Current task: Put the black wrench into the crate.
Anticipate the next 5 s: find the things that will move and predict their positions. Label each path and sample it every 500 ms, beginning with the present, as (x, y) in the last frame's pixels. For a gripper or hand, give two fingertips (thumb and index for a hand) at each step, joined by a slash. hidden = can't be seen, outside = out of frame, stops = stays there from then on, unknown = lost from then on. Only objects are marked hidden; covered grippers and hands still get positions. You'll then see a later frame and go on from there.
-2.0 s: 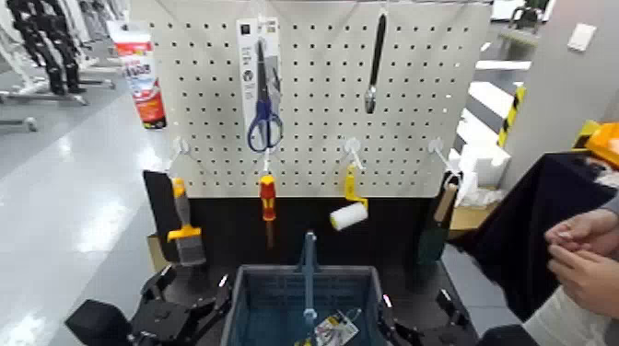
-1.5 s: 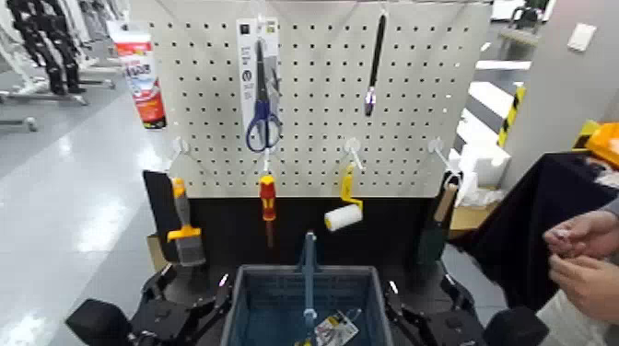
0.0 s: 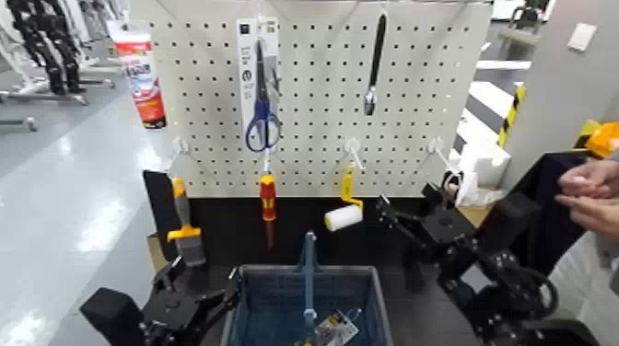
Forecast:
black wrench: (375, 66) (375, 66) (376, 66) (376, 65) (375, 64) (375, 62) (376, 55) (378, 47) (377, 43) (362, 79) (364, 168)
hand on the left: (574, 181)/(561, 183) (573, 170)/(563, 175) (568, 168)/(560, 173) (563, 167)/(555, 169) (559, 166)/(550, 165) (556, 164)/(547, 161) (558, 165)/(550, 162) (560, 166)/(553, 162) (561, 167)/(554, 164) outside outside
hand on the right: (576, 198)/(556, 198) (577, 177)/(563, 179) (575, 169)/(564, 172) (571, 168)/(561, 171) (567, 167)/(558, 172) (565, 168)/(556, 173) (569, 171)/(560, 175) (573, 175)/(564, 178) (580, 186)/(572, 189) outside outside
robot's left gripper: (184, 264)/(238, 275) (187, 264)/(240, 275) (191, 262)/(244, 274) stops
robot's right gripper: (380, 203)/(426, 189) (376, 165)/(419, 151) (364, 133)/(403, 121) (357, 100)/(395, 88) (348, 80)/(381, 70) (351, 69)/(361, 66) (356, 66)/(357, 65) (361, 48)/(363, 48) (360, 36)/(362, 36) (343, 79)/(345, 79) (347, 167)/(348, 167)

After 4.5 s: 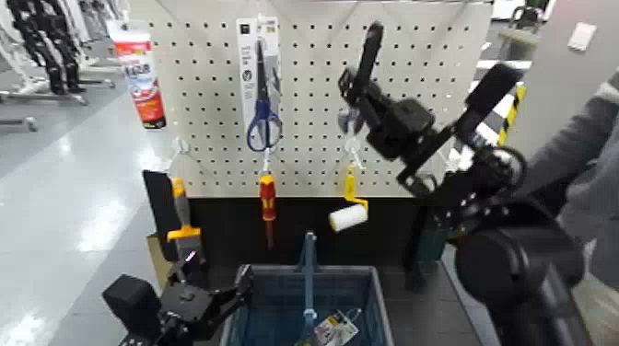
black wrench: (362, 79) (364, 168) (358, 232) (352, 270) (351, 290) hidden hidden hidden hidden (342, 332) (342, 332)
hand on the left: outside outside outside outside (483, 226)/(488, 238) (478, 224)/(485, 233) (493, 223)/(499, 231) (522, 224)/(526, 233) (541, 226)/(544, 235) (525, 229)/(529, 240) (503, 235)/(509, 245)
hand on the right: outside outside outside outside outside (575, 338)/(582, 344) outside outside outside outside (522, 332)/(516, 343)
robot's left gripper: (197, 259)/(249, 271) (194, 261)/(247, 273) (192, 261)/(245, 273) (190, 261)/(243, 273) (191, 261)/(244, 272) (191, 261)/(244, 273) (191, 261)/(244, 273) (191, 261)/(244, 273) (189, 262)/(242, 274) (184, 266)/(237, 276) (180, 277)/(234, 286)
robot's right gripper: (343, 79)/(345, 79) (347, 167)/(348, 167) (345, 231)/(346, 231) (339, 268)/(340, 268) (340, 289)/(341, 289) (338, 295)/(344, 293) (333, 299)/(360, 289) (337, 296)/(372, 281) (341, 291)/(385, 268) (365, 309)/(419, 292) (386, 320)/(445, 308)

